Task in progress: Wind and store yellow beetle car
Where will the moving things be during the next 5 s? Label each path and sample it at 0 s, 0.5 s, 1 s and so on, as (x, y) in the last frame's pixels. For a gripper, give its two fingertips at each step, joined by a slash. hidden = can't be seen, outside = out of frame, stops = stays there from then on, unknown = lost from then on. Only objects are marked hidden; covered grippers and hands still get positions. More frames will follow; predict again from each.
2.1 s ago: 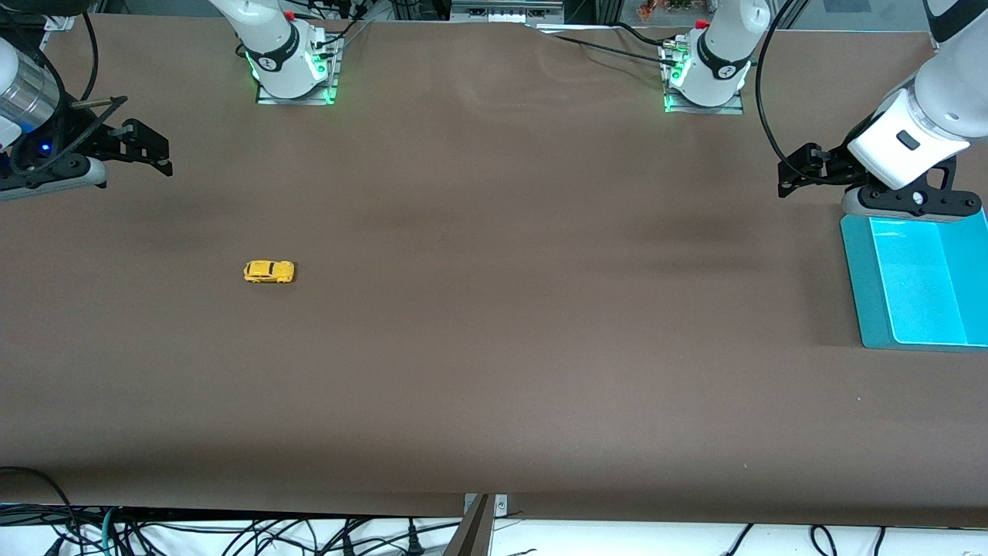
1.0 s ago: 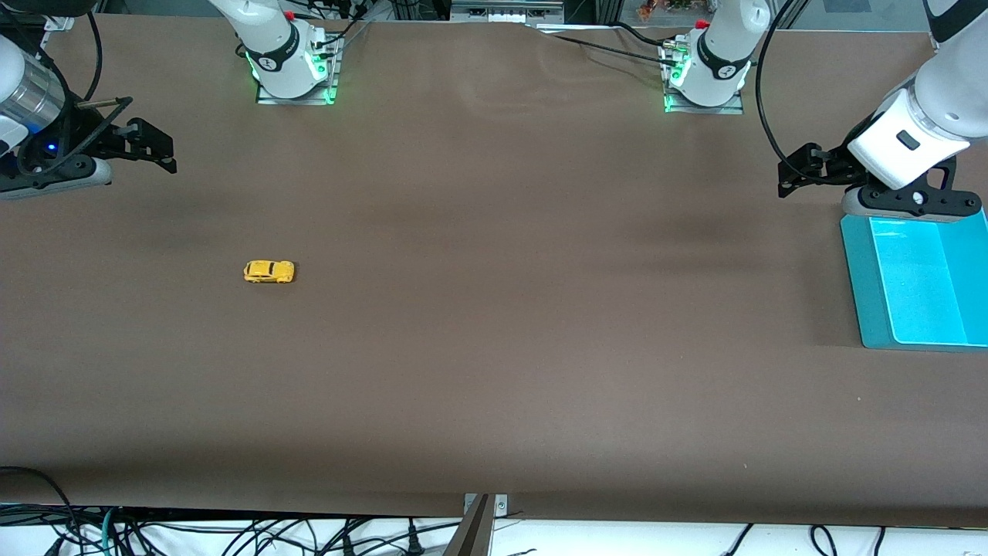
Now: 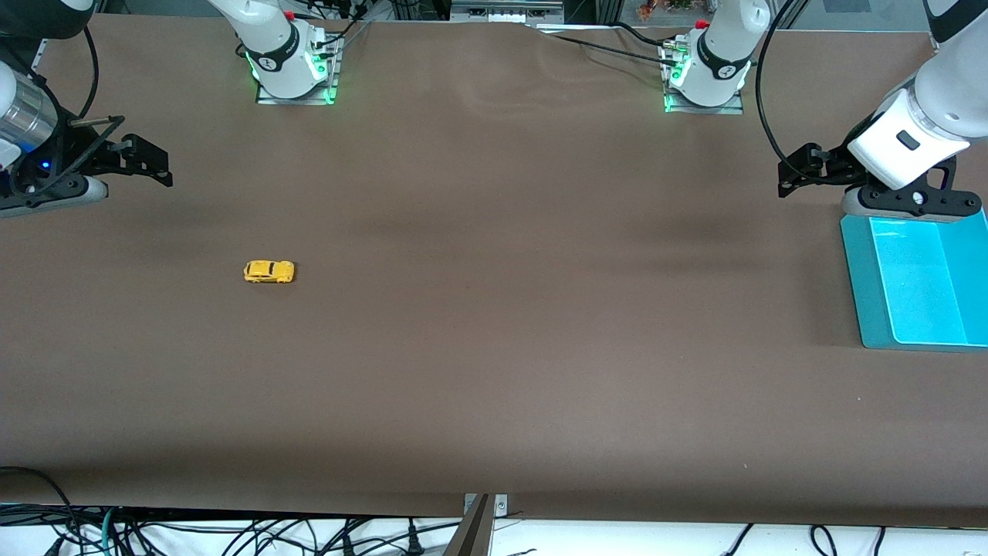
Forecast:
yellow beetle toy car: (269, 272) (269, 272) (269, 272) (269, 272) (269, 272) (269, 272) (269, 272) (272, 271) (281, 270) (289, 269) (263, 270)
robot's right gripper: (109, 191)/(167, 181) (111, 194)/(169, 183) (114, 195)/(172, 184) (165, 234)/(213, 213) (228, 266)/(251, 227) (259, 280)/(265, 241) (264, 286)/(268, 249) (268, 279)/(270, 262) (291, 279)/(292, 262) (296, 277)/(297, 260) (271, 280)/(272, 263)

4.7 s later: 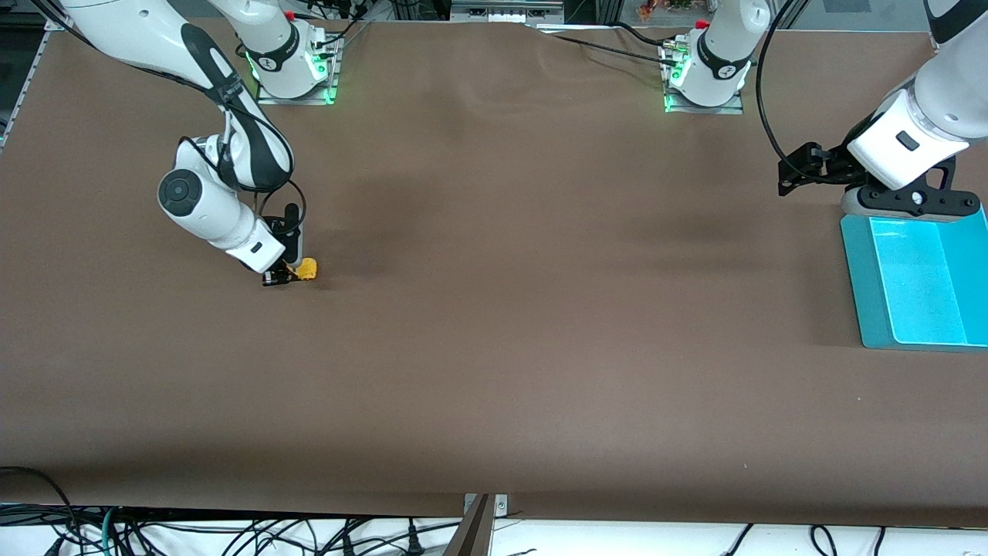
yellow beetle toy car: (292, 269) (250, 271) (217, 271) (205, 270) (267, 267) (424, 258) (601, 247) (772, 235) (817, 230) stops
robot's left gripper: (783, 188)/(844, 194) (783, 188)/(844, 194) (783, 188)/(844, 194) (783, 188)/(844, 194) (783, 188)/(844, 194) (783, 188)/(844, 194) (783, 188)/(844, 194) (783, 188)/(844, 193) (784, 188)/(845, 193) (808, 187)/(865, 197) (826, 166)/(869, 187)
robot's right gripper: (292, 277)/(293, 261) (255, 280)/(256, 263) (205, 279)/(206, 262) (202, 278)/(204, 262) (214, 287)/(215, 253) (197, 295)/(199, 253) (140, 276)/(155, 228) (86, 225)/(126, 179) (60, 196)/(116, 159) (66, 172)/(129, 151) (93, 162)/(153, 155)

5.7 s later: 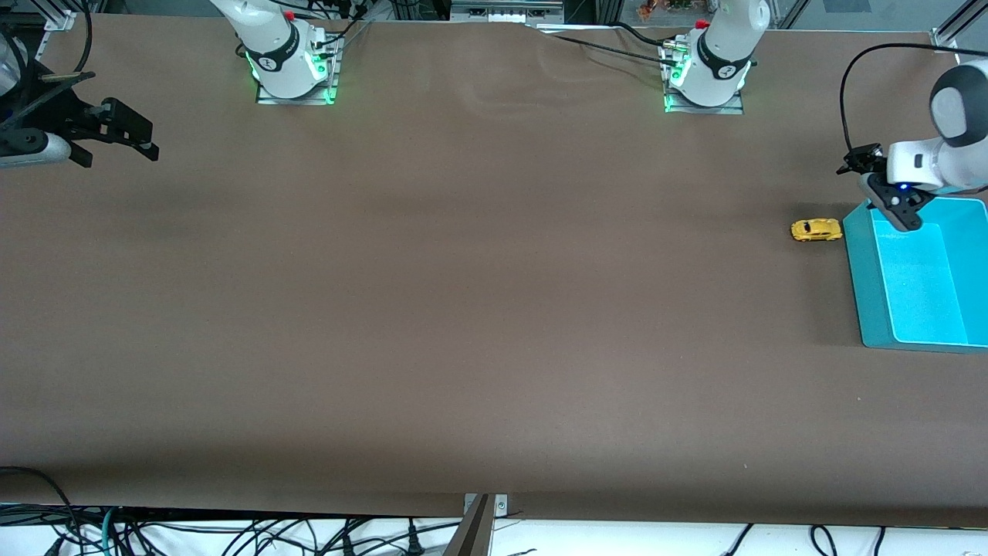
yellow beetle toy car: (817, 230) (817, 230) (817, 230) (815, 228) (808, 218) (837, 224) (912, 235) (916, 258) (908, 271) stops
robot's left gripper: (843, 172)/(870, 204) (837, 206)/(848, 244) (820, 212)/(826, 249) (816, 213)/(820, 241) (809, 208)/(811, 227) (834, 213)/(835, 234) (927, 222)/(929, 244) (931, 249)/(932, 268) (916, 260)/(917, 286) (956, 232)/(966, 275) (933, 208)/(967, 251)

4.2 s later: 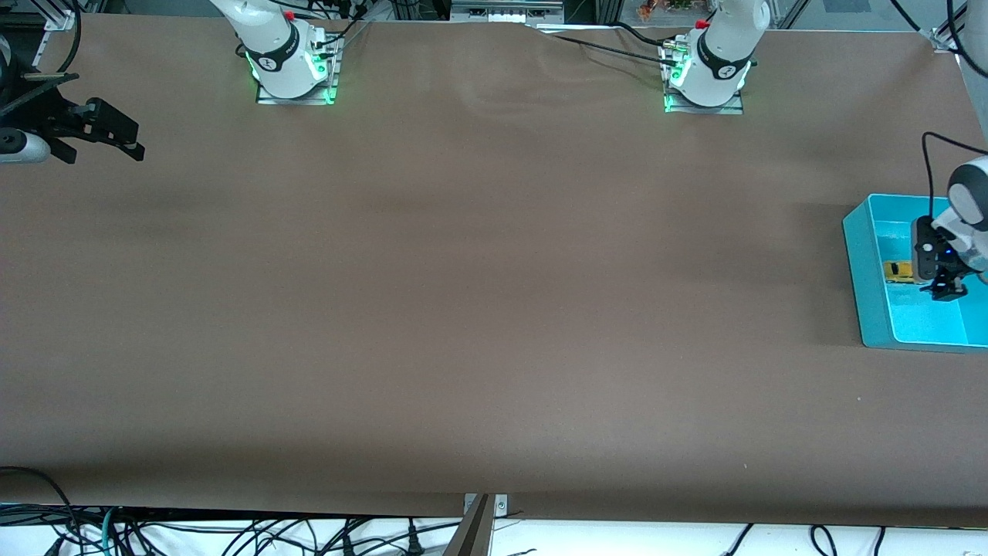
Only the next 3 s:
robot's left gripper: (926, 250)/(928, 288) (960, 215)/(982, 260) (893, 204)/(935, 243) (791, 199)/(840, 230) (761, 189)/(818, 209) (799, 202)/(857, 212) (803, 203)/(864, 210)

